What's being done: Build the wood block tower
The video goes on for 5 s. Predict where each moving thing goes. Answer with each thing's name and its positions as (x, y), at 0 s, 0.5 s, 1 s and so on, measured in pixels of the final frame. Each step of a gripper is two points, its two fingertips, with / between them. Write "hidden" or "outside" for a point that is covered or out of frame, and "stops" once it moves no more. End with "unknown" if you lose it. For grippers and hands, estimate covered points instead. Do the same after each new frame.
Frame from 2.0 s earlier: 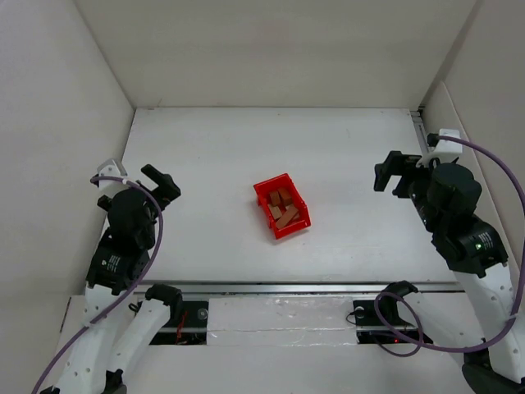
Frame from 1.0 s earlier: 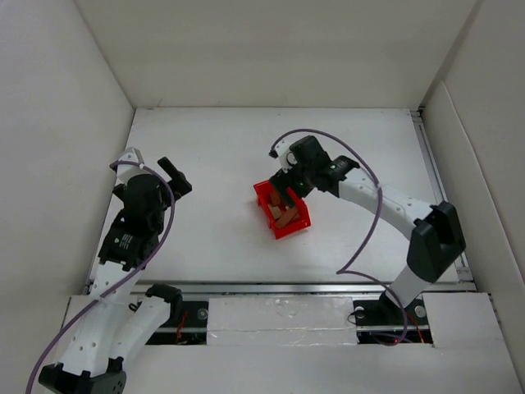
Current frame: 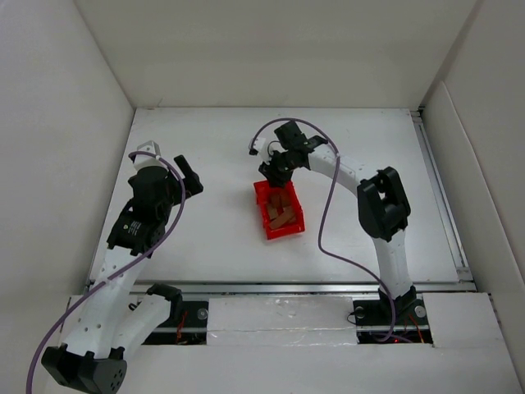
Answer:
red plastic bin: (279, 209) (262, 203) (272, 186) (282, 173) (309, 153) (315, 148) (303, 152) (290, 167) (290, 175) (297, 177) (306, 177)
long reddish-brown block: (282, 219) (254, 217) (259, 193) (268, 180) (299, 157) hidden hidden hidden hidden hidden (266, 198)
long pale wood block: (289, 212) (267, 211) (271, 193) hidden hidden hidden hidden hidden hidden hidden (268, 216)
short tan block: (272, 212) (254, 203) (266, 183) hidden hidden hidden hidden hidden hidden hidden (231, 190)
orange-brown arch block: (275, 200) (263, 195) (274, 180) (278, 172) (307, 151) hidden hidden hidden hidden hidden (243, 229)
short red-brown block: (284, 198) (271, 201) (280, 185) (289, 175) hidden hidden hidden hidden hidden hidden hidden
robot's right gripper: (270, 188)/(273, 180) (275, 184)/(276, 182) (287, 179)/(303, 172) (302, 168)/(305, 168) (333, 135)/(336, 134) (330, 129)/(331, 127) (310, 141)/(311, 139) (296, 157)/(297, 156) (285, 172)/(286, 169) (291, 173)/(292, 170) (309, 164)/(312, 162)

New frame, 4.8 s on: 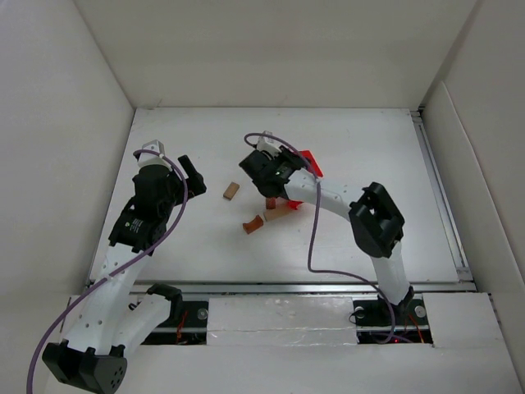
red plastic bin: (300, 179) (314, 174) (299, 183) (310, 132) (327, 131) (336, 131) (339, 128) stops
long reddish-brown block: (271, 198) (260, 198) stops
long pale wood block: (278, 212) (254, 221) (249, 223) stops
orange-brown arch block: (253, 224) (229, 235) (224, 237) stops
robot's left gripper: (170, 187)/(201, 176) (169, 187)/(200, 175) (169, 187)/(200, 175) (170, 187)/(200, 175) (170, 187)/(200, 176) (171, 187)/(202, 176) (173, 187)/(204, 177) (169, 188)/(199, 176) (161, 190)/(192, 175) (231, 185)/(261, 187) (248, 195)/(265, 197)
robot's right gripper: (305, 164)/(308, 162) (337, 170)/(340, 170) (316, 172)/(319, 171) (336, 125)/(338, 124) (346, 125)/(349, 124) (358, 124)/(360, 124) (347, 125)/(368, 129) (343, 93)/(370, 97) (275, 140)/(305, 139) (312, 152)/(343, 154) (310, 172)/(338, 170)

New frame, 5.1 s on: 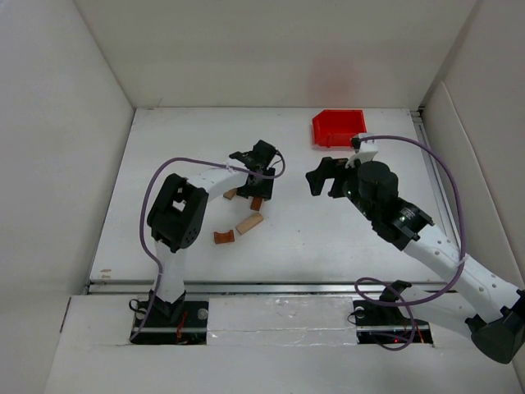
long reddish-brown block: (258, 198) (260, 198) (240, 180) (213, 158) (211, 158) (216, 163) stops
long pale wood block: (249, 223) (249, 223) (249, 223) (249, 223) (249, 223) (249, 223) (249, 223) (249, 223) (249, 223) (240, 204) (225, 174)
robot's left gripper: (250, 197)/(265, 199) (259, 197)/(267, 199) (245, 159)/(253, 160) (195, 146)/(202, 147) (215, 161)/(221, 162) (208, 162)/(231, 166) (176, 132)/(208, 132) (231, 205)/(257, 217) (240, 218)/(259, 231) (250, 218)/(256, 223) (204, 137)/(212, 138)
robot's right gripper: (308, 172)/(336, 170) (306, 173)/(333, 169) (306, 173)/(334, 169) (304, 175)/(330, 171) (301, 178)/(327, 172) (299, 179)/(325, 173) (304, 179)/(330, 173) (307, 177)/(333, 171) (314, 176)/(340, 170) stops

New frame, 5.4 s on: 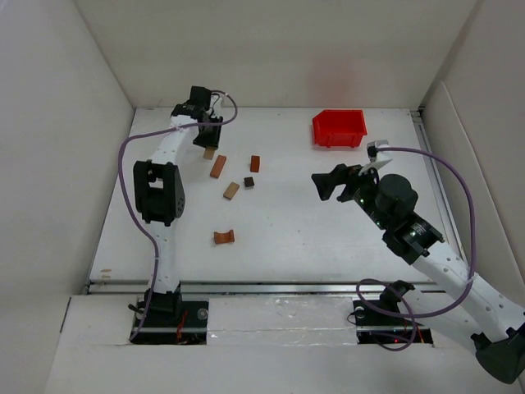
long pale wood block: (212, 148) (219, 156) (217, 162) (217, 163) (217, 165) (217, 165) (217, 165) hidden hidden hidden hidden
robot's left gripper: (209, 147)/(216, 148) (217, 158)/(224, 159) (216, 161)/(223, 163) (215, 162)/(222, 164) (214, 167)/(223, 168) (211, 166)/(225, 169) (197, 156)/(224, 159) (197, 144)/(226, 143) (213, 189)/(236, 192) (222, 193)/(235, 195) (226, 191)/(239, 195)

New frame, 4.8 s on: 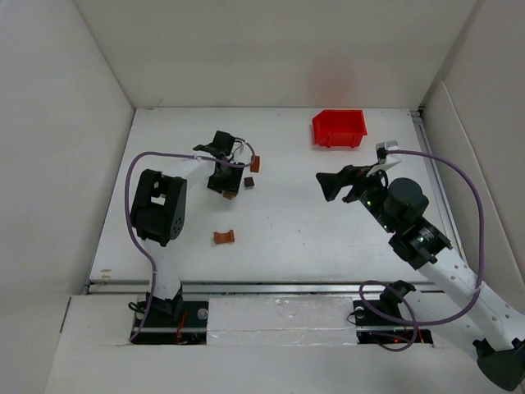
short tan block: (231, 190) (231, 190) (231, 190) (226, 167) (217, 149) (215, 153) (214, 158) (215, 161) stops
robot's left gripper: (224, 192)/(236, 194) (226, 191)/(239, 194) (229, 191)/(236, 193) (223, 155)/(231, 157) (212, 148)/(220, 150) (211, 154)/(219, 156) (213, 160)/(220, 162) stops

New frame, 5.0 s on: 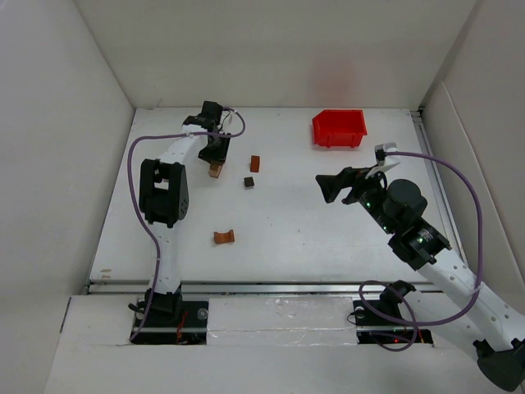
small dark cube: (249, 182) (249, 182) (249, 182) (249, 182) (249, 182) hidden hidden (265, 199) (270, 188) stops
robot's left gripper: (212, 162)/(221, 164) (201, 160)/(227, 164) (189, 127)/(220, 126) (223, 164)/(253, 162) (180, 154)/(211, 139) (190, 182)/(220, 171) (198, 178)/(227, 168) (254, 186)/(273, 179) (266, 192)/(279, 182) (271, 187)/(274, 185) (271, 186)/(273, 184)
robot's right gripper: (317, 175)/(342, 169) (317, 175)/(342, 169) (317, 175)/(342, 169) (309, 175)/(333, 171) (253, 181)/(274, 177) (243, 183)/(255, 180) (251, 195)/(259, 192) (261, 203)/(263, 194) (262, 194)/(265, 184) (265, 190)/(268, 180) (262, 200)/(270, 171)

